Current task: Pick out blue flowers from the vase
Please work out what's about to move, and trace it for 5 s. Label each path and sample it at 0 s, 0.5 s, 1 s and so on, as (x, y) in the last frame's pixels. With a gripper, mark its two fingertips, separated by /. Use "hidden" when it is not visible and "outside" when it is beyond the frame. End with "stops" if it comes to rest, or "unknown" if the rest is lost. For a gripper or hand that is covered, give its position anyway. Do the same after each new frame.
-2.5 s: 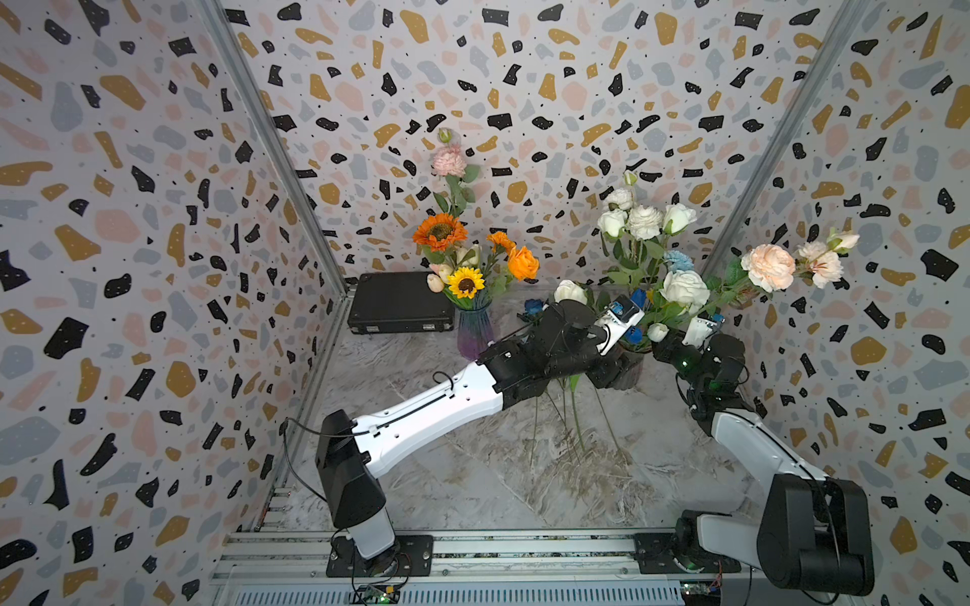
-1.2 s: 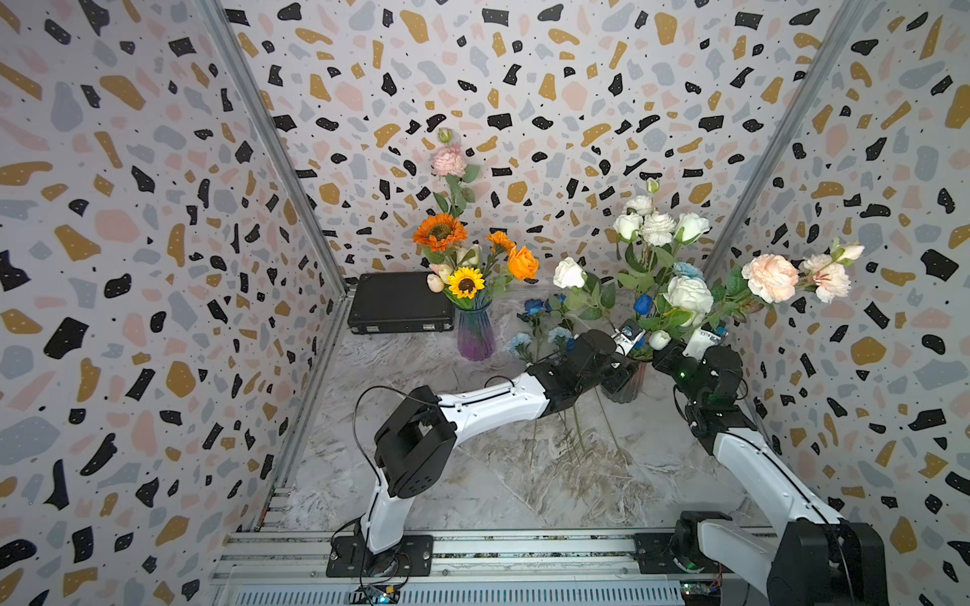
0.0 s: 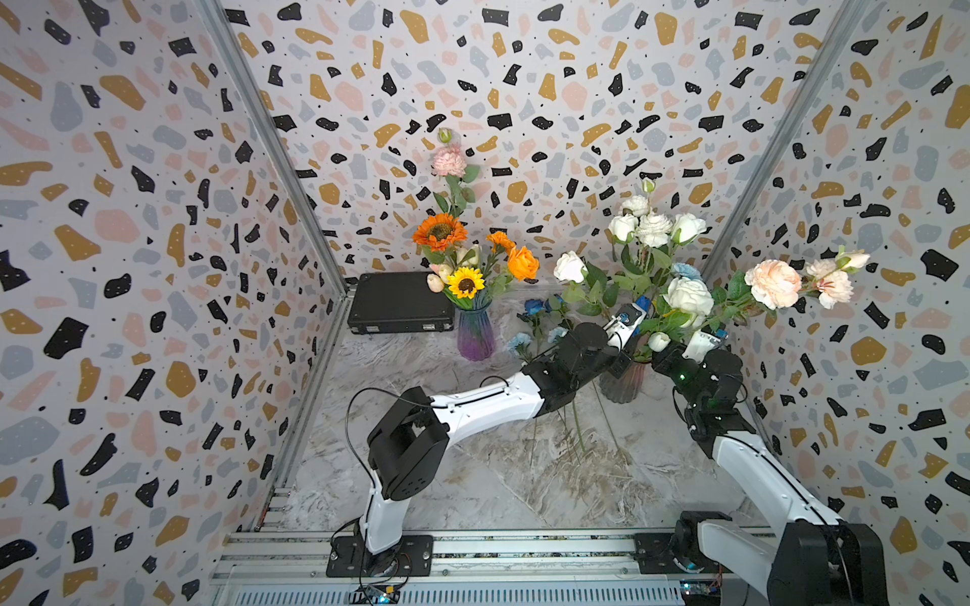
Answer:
dark blue tulip: (637, 341) (622, 319) (551, 311) (520, 321) (542, 338) (556, 348) (552, 357) (545, 371) (547, 376) stops
light blue carnation: (684, 274) (684, 274) (686, 275) (685, 276) (682, 277) (683, 278) (694, 282) (711, 293) stops
peach peony stem: (785, 285) (784, 285) (781, 285) (777, 285) (774, 287) (781, 292) (790, 301) (789, 346) (786, 341) (781, 340) (773, 343)
robot's left gripper: (631, 327)/(640, 335) (632, 289)/(643, 298) (558, 270)/(572, 283) (527, 307)/(537, 315) (541, 316)/(550, 321) (564, 327)/(571, 330) (553, 333)/(562, 336) (546, 346)/(559, 351) (543, 334)/(560, 340) (546, 326)/(564, 335) (565, 341)/(583, 354)
robot's right gripper: (653, 334)/(658, 337) (653, 334)/(658, 337) (654, 335)/(660, 338) (654, 336)/(660, 338) (650, 336)/(656, 338) (651, 339)/(657, 340) (644, 341)/(659, 344) (645, 343)/(663, 348) (646, 346)/(677, 353) (653, 359)/(688, 366) (640, 358)/(672, 362)

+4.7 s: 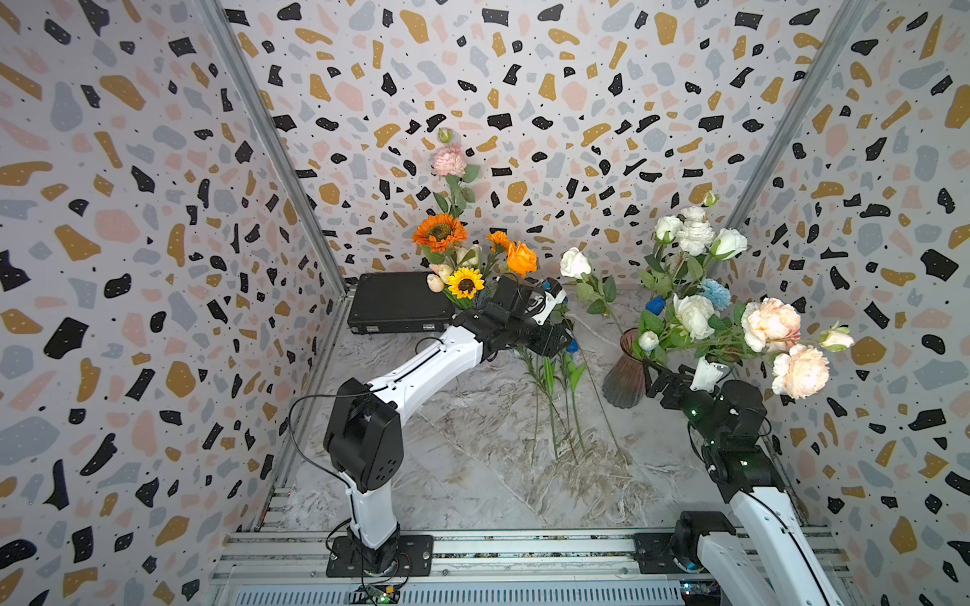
robot's left gripper: (553, 331)/(571, 341) (570, 346)/(588, 360) (586, 355)/(604, 371) (623, 327)/(641, 347) (626, 322)/(646, 342) (629, 315)/(648, 336) (632, 326)/(647, 343) (644, 321)/(658, 337) (642, 323)/(656, 338) (644, 317)/(656, 329) (647, 315)/(657, 324)
robot's right gripper: (645, 362)/(678, 367) (638, 353)/(671, 356) (646, 342)/(674, 346) (652, 335)/(672, 338) stops

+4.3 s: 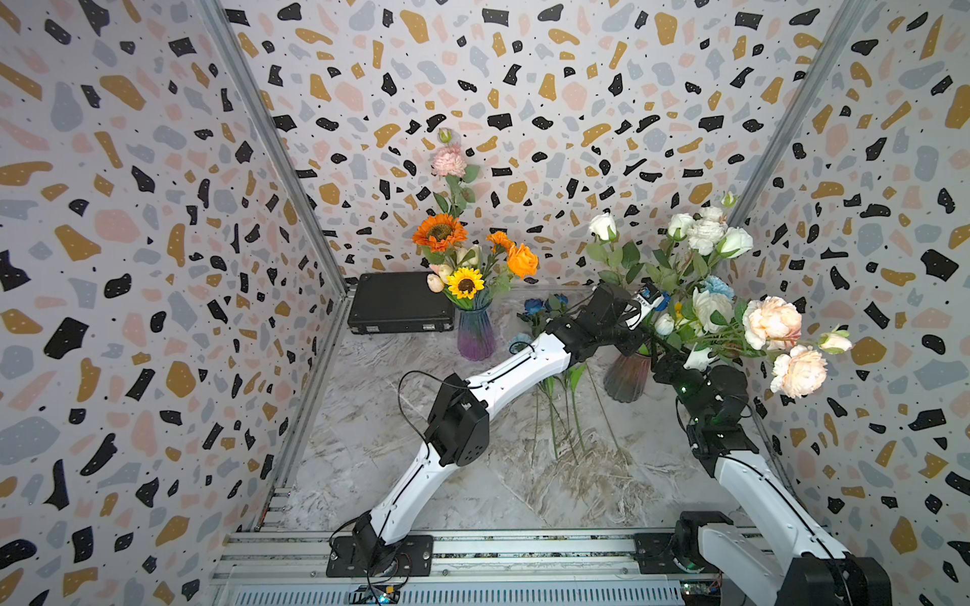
dark blue tulip: (655, 320) (655, 320) (655, 320) (655, 318) (658, 286) (624, 270) (564, 286) (555, 336) (553, 350) (561, 346) (544, 349)
robot's left gripper: (642, 321)/(655, 335) (647, 313)/(657, 323) (651, 320)/(656, 325) (653, 322)/(655, 323) (655, 286)/(657, 287) (632, 272)/(633, 274) (565, 281)/(567, 283) (556, 333)/(557, 334) (553, 342)/(554, 343) (563, 337)/(564, 337) (546, 341)/(548, 341)

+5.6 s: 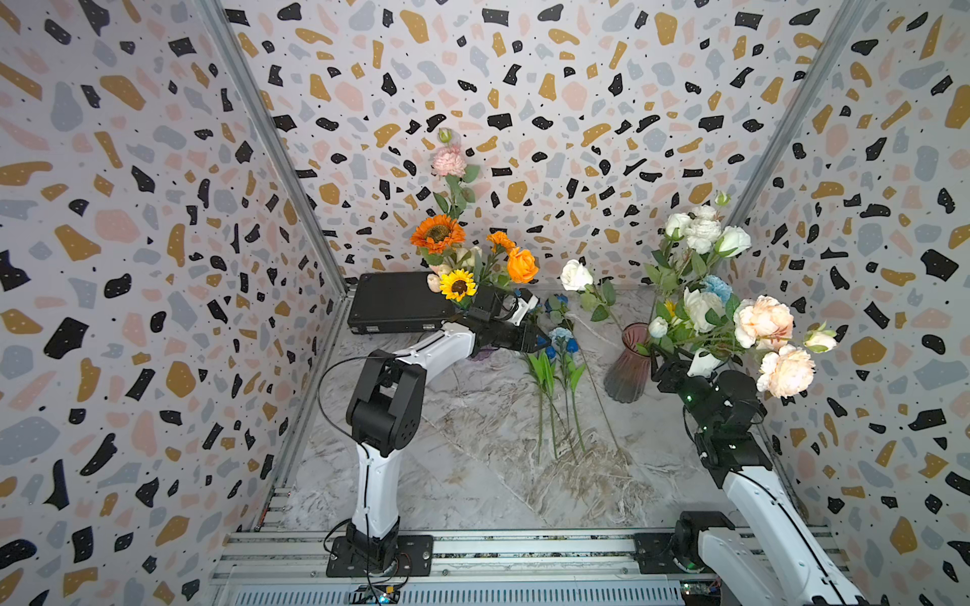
peach peony stem: (770, 341) (752, 335) (732, 298) (699, 261) (684, 248) (685, 244) (677, 259) (647, 278) (597, 260) (579, 255) (577, 256)
robot's left gripper: (538, 341)/(551, 343) (557, 335)/(571, 342) (591, 357)/(608, 372) (602, 343)/(622, 360) (620, 336)/(640, 356) (623, 327)/(646, 345) (635, 311)/(660, 328) (628, 309)/(653, 325) (615, 305)/(639, 320) stops
robot's right gripper: (652, 346)/(672, 348) (657, 331)/(682, 333) (643, 314)/(664, 315) (631, 295)/(651, 295) (627, 286)/(646, 286) (626, 286)/(643, 286) (621, 296)/(637, 295) (640, 305)/(674, 301) (677, 327)/(717, 334) (705, 330)/(735, 348) (682, 315)/(704, 326)

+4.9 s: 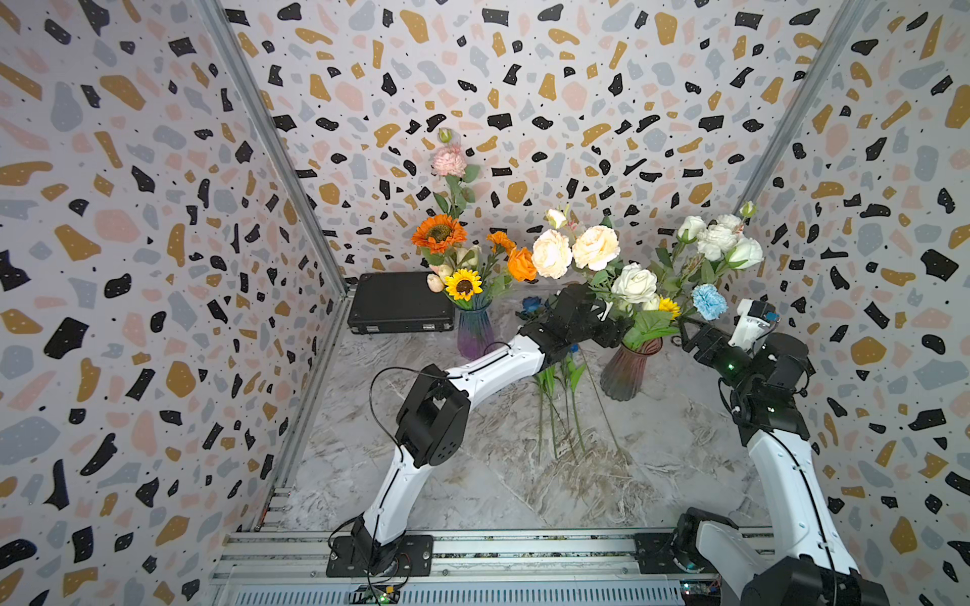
light blue carnation: (706, 305) (709, 301) (711, 294) (718, 283) (741, 265) (766, 255) (792, 252) (782, 259) (761, 282) (735, 305) (725, 311)
peach peony stem: (577, 256) (577, 256) (577, 256) (578, 256) (580, 254) (580, 255) (579, 260) (561, 279) (570, 276) (588, 264) (582, 285)
robot's left gripper: (611, 307)/(634, 323) (611, 309)/(634, 324) (612, 309)/(634, 325) (611, 310)/(633, 326) (609, 312)/(632, 328) (610, 309)/(634, 325) (605, 309)/(630, 327) (594, 307)/(620, 328) (598, 303)/(624, 325) (606, 316)/(632, 339) (598, 329)/(623, 357)
robot's right gripper: (681, 318)/(704, 329) (685, 309)/(702, 317) (693, 298)/(702, 302) (707, 281)/(714, 283) (729, 261)/(737, 262) (749, 251)/(760, 251) (779, 244)/(792, 243) (757, 256)/(766, 254) (742, 278)/(750, 276) (714, 310)/(720, 309) (708, 314)/(714, 313)

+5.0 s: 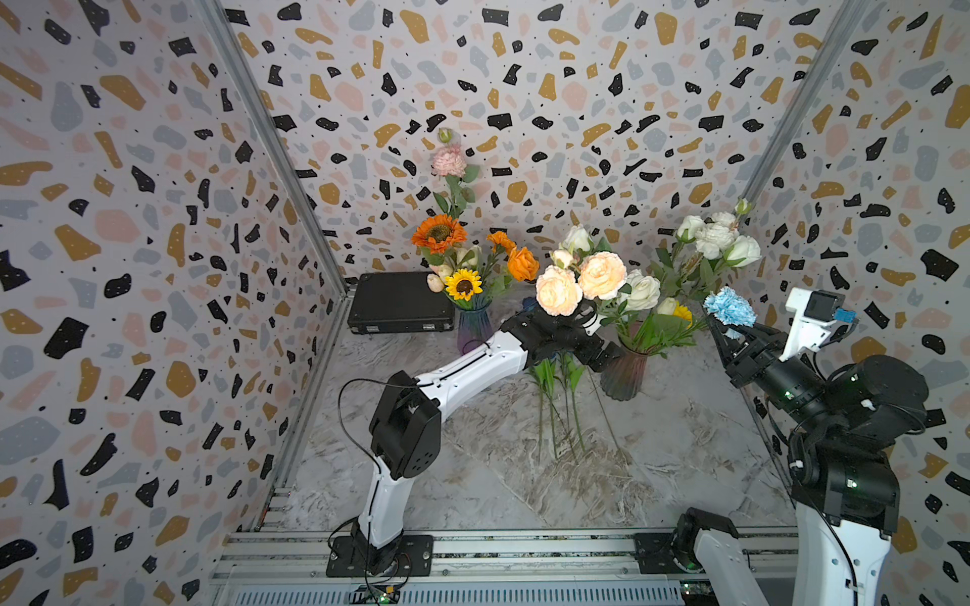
light blue carnation: (726, 311) (708, 320) (662, 336) (608, 347) (584, 361) (567, 372) (563, 386) (576, 398) stops
robot's left gripper: (599, 328)/(624, 356) (578, 337)/(604, 363) (534, 354)/(563, 378) (496, 344)/(530, 369) (462, 349)/(500, 369) (461, 349)/(500, 369) (460, 352)/(498, 372) (474, 383)/(508, 403) (522, 392)/(547, 418) (551, 397)/(570, 423) (555, 401)/(565, 415)
robot's right gripper: (708, 313)/(715, 312) (693, 323)/(699, 322) (661, 335)/(665, 335) (604, 350)/(608, 349) (579, 367)/(583, 365) (569, 372)/(574, 370) (555, 363)/(560, 362) (550, 385)/(571, 380) (602, 392)/(629, 393) (622, 403)/(651, 406) (626, 402)/(655, 406)

